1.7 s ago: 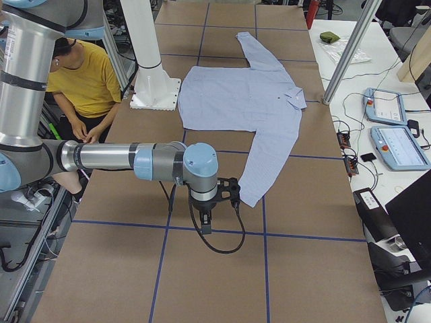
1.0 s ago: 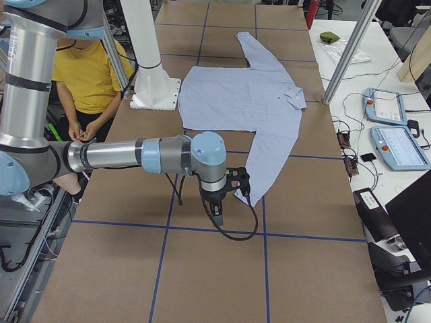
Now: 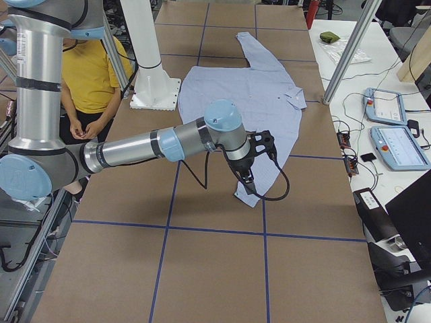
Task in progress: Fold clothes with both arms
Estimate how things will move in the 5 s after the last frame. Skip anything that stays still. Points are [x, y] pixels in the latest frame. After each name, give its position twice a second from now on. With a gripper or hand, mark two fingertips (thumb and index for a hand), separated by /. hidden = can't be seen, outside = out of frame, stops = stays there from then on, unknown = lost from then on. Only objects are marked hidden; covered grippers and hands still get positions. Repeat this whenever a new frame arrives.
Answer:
light blue long-sleeved shirt: [247, 108] [247, 108] [247, 108] [247, 108] [247, 108] [247, 108] [247, 108] [247, 108] [246, 106] [245, 102] [244, 97]
robot's right gripper: [247, 169]/[253, 191] [254, 160]/[254, 180] [251, 173]/[249, 192] [245, 178]/[241, 194] [241, 185]/[238, 195] [240, 189]/[236, 198] [239, 191]/[236, 200] [238, 194]/[237, 195] [244, 180]/[244, 180] [268, 121]/[268, 121] [272, 76]/[272, 76]

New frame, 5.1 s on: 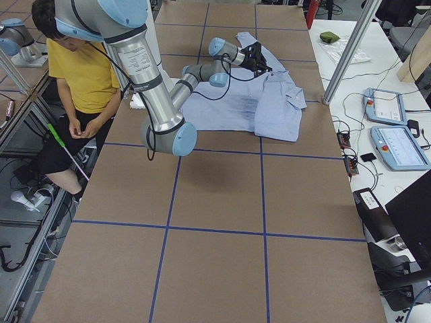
human hand on the left: [81, 133]/[79, 138] [74, 108]/[72, 110] [67, 83]/[65, 83] [60, 58]/[58, 55] [60, 56]/[57, 52] [60, 54]/[57, 51] [61, 53]/[57, 50] outside outside outside outside
robot's left gripper: outside outside outside outside outside outside [250, 3]/[243, 8] [246, 14]/[241, 18] [243, 26]/[241, 29] [239, 35]/[238, 38] [238, 35]/[237, 38]
robot's right gripper: [271, 71]/[271, 71] [271, 66]/[271, 66] [267, 62]/[267, 62] [262, 61]/[262, 61] [264, 56]/[262, 61] [272, 61]/[269, 73] [268, 81]/[269, 96] [261, 103]/[265, 121] [254, 115]/[258, 135] stops

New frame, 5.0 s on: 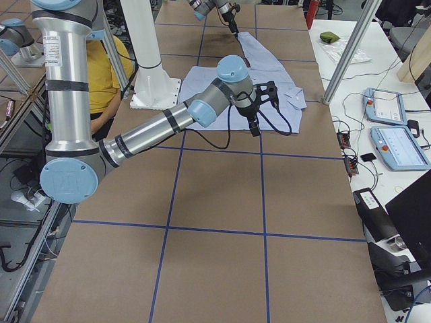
robot's left gripper: [238, 35]/[237, 38] [238, 36]/[238, 39] [239, 35]/[239, 35] [244, 29]/[244, 29] [250, 34]/[250, 34] [254, 56]/[254, 56] [255, 76]/[255, 76] [250, 93]/[250, 93] [244, 94]/[241, 96] [238, 78]/[233, 82] [229, 59]/[223, 63]
robot's right gripper: [254, 114]/[259, 134] [255, 114]/[259, 133] [255, 114]/[259, 133] [255, 114]/[258, 134] [254, 115]/[258, 134] [255, 115]/[258, 134] [256, 115]/[259, 134] [256, 114]/[260, 134] [256, 112]/[259, 132] [251, 105]/[251, 124] [223, 102]/[220, 118]

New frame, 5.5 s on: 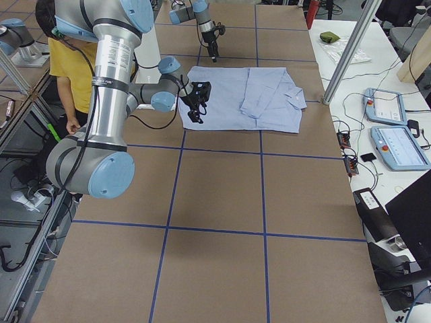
robot's left gripper: [218, 58]/[215, 63] [207, 62]/[206, 68] [201, 65]/[200, 70] [197, 67]/[197, 71] [197, 67]/[196, 71] [196, 68]/[195, 72] [194, 70]/[194, 70] stops
robot's right gripper: [205, 108]/[202, 123] [204, 108]/[201, 123] [204, 108]/[201, 123] [204, 108]/[201, 123] [204, 108]/[201, 123] [204, 108]/[201, 123] [204, 108]/[201, 123] [204, 108]/[201, 123] [202, 109]/[198, 124] [196, 116]/[192, 127] [189, 123]/[188, 126]

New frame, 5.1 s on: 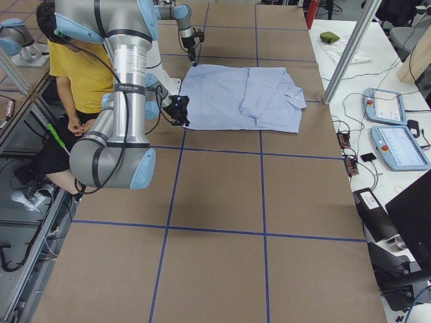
light blue long-sleeved shirt: [240, 99] [240, 99] [240, 99] [241, 99] [241, 98] [241, 97] [236, 93] [231, 88] [239, 90] [247, 93] [251, 95]
robot's left gripper: [195, 67]/[195, 67] [196, 67]/[196, 67] [196, 67]/[196, 67] [196, 67]/[196, 67] [196, 67]/[196, 67] [195, 65]/[195, 65] [188, 48]/[188, 48] [194, 35]/[194, 35] [217, 38]/[217, 38] [239, 36]/[239, 36] [255, 50]/[255, 50]
robot's right gripper: [189, 124]/[188, 126] [189, 124]/[188, 127] [188, 124]/[186, 129] [186, 125]/[185, 129] [186, 126]/[185, 127] [188, 117]/[188, 117] [183, 91]/[183, 91] [193, 78]/[193, 78] [217, 74]/[216, 74] [244, 78]/[244, 78] [261, 93]/[261, 93]

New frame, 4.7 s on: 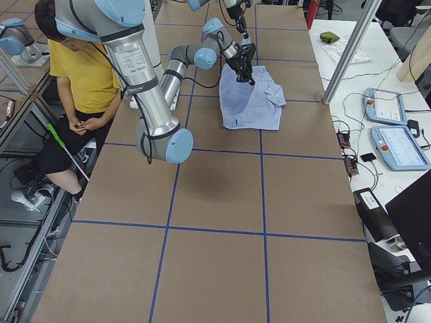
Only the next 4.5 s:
robot's left gripper: [247, 39]/[247, 40] [260, 57]/[260, 57] [266, 64]/[266, 64] [269, 62]/[269, 62] [271, 59]/[270, 61] [270, 45]/[265, 51] [249, 48]/[243, 53] [233, 60]/[229, 64] [229, 65]/[226, 70] [230, 68]/[228, 72]
robot's right gripper: [253, 85]/[253, 85] [264, 98]/[264, 98] [271, 112]/[271, 113] [277, 117]/[277, 117] [278, 114]/[278, 114] [278, 102]/[275, 112] [274, 99]/[271, 113] stops

